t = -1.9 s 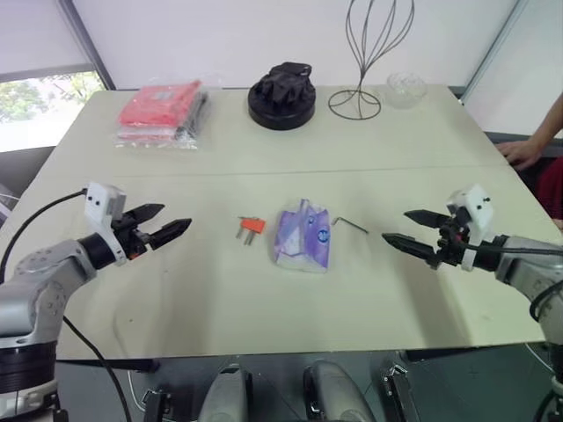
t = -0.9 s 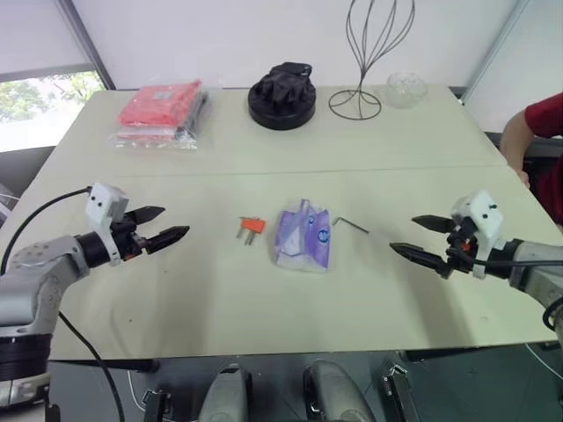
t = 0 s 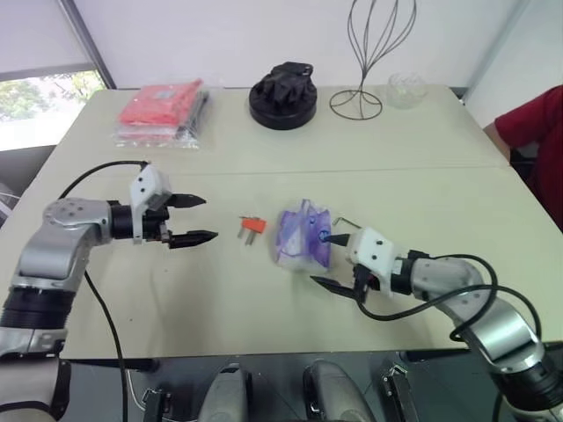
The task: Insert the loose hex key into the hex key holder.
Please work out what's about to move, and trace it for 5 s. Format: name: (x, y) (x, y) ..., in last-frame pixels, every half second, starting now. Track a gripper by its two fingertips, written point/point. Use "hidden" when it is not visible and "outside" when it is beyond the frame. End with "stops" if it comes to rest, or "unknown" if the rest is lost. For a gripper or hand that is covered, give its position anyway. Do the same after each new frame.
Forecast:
purple tissue pack: (303, 237) (304, 232) (359, 164) (408, 157) (426, 172) stops
orange hex key holder: (252, 227) (252, 227) (253, 227) (249, 227) (246, 228) (246, 228) (246, 228) (242, 228) (241, 228) (267, 159) (274, 148)
left gripper: (207, 201)/(218, 234) (213, 200)/(227, 231) (219, 199)/(233, 229) (230, 204)/(244, 233) (233, 208)/(247, 238) (203, 200)/(219, 230) (187, 205)/(202, 236) (190, 213)/(206, 244) (193, 214)/(210, 244) (221, 173)/(238, 196) (254, 144)/(266, 164)
right gripper: (322, 238)/(310, 276) (312, 246)/(302, 259) (361, 184)/(351, 192) (403, 165)/(393, 171) (429, 165)/(406, 180) (362, 178)/(338, 206) (284, 203)/(268, 234) (256, 215)/(245, 242) (248, 220)/(243, 235) (272, 148)/(277, 166) (281, 136)/(287, 155)

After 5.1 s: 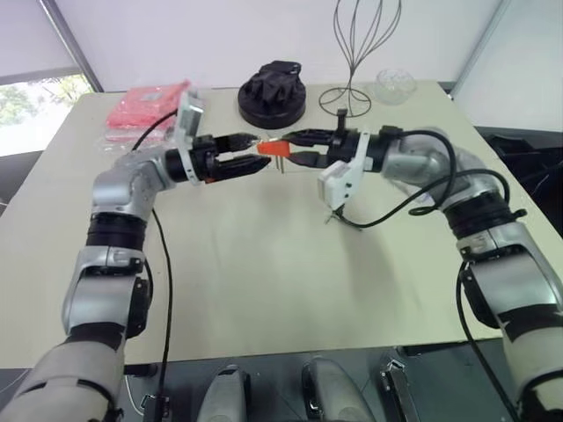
orange hex key holder: (274, 149) (272, 155) (272, 157) (271, 159) (267, 162) (262, 165) (265, 177) (265, 201) (262, 212) (263, 201) (280, 171)
metal hex key: (343, 222) (343, 222) (343, 222) (343, 222) (343, 222) (343, 222) (343, 222) (346, 223) (343, 223) (337, 198) (323, 135)
left gripper: (260, 139)/(271, 159) (274, 152)/(283, 161) (275, 151)/(287, 162) (274, 146)/(287, 162) (271, 154)/(282, 166) (269, 162)/(277, 171) (274, 178)/(280, 183) (275, 202)/(280, 207) (272, 211)/(277, 217) (273, 200)/(279, 205) (291, 171)/(296, 176)
right gripper: (281, 138)/(287, 156) (280, 142)/(285, 162) (280, 145)/(285, 165) (278, 147)/(283, 166) (295, 154)/(295, 182) (312, 161)/(307, 198) (323, 176)/(313, 217) (335, 210)/(326, 232) (334, 218)/(330, 222) (329, 188)/(325, 191) (320, 119)/(316, 122)

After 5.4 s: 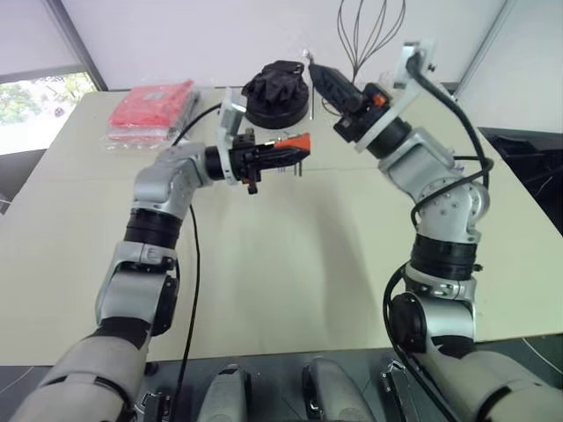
orange hex key holder: (293, 147) (295, 142) (296, 142) (297, 142) (298, 143) (297, 144) (296, 143) (296, 157) (292, 160) (289, 156) (288, 160)
metal hex key: (311, 84) (308, 92) (309, 96) (313, 95) (313, 96) (312, 101) (314, 101) (308, 121) (307, 126) (305, 121) (300, 147)
left gripper: (304, 148)/(311, 152) (306, 144)/(312, 148) (308, 143)/(314, 148) (309, 143)/(315, 148) (309, 145)/(316, 148) (309, 145)/(315, 149) (308, 143)/(314, 147) (307, 158)/(313, 162) (302, 161)/(308, 165) (300, 157)/(306, 162) (298, 162)/(304, 166)
right gripper: (313, 63)/(309, 66) (309, 71)/(304, 73) (311, 74)/(306, 77) (314, 73)/(310, 77) (316, 75)/(311, 78) (314, 79)/(310, 82) (319, 77)/(314, 80) (309, 100)/(305, 103) (310, 105)/(305, 108) (305, 122)/(297, 127) (316, 118)/(295, 124)

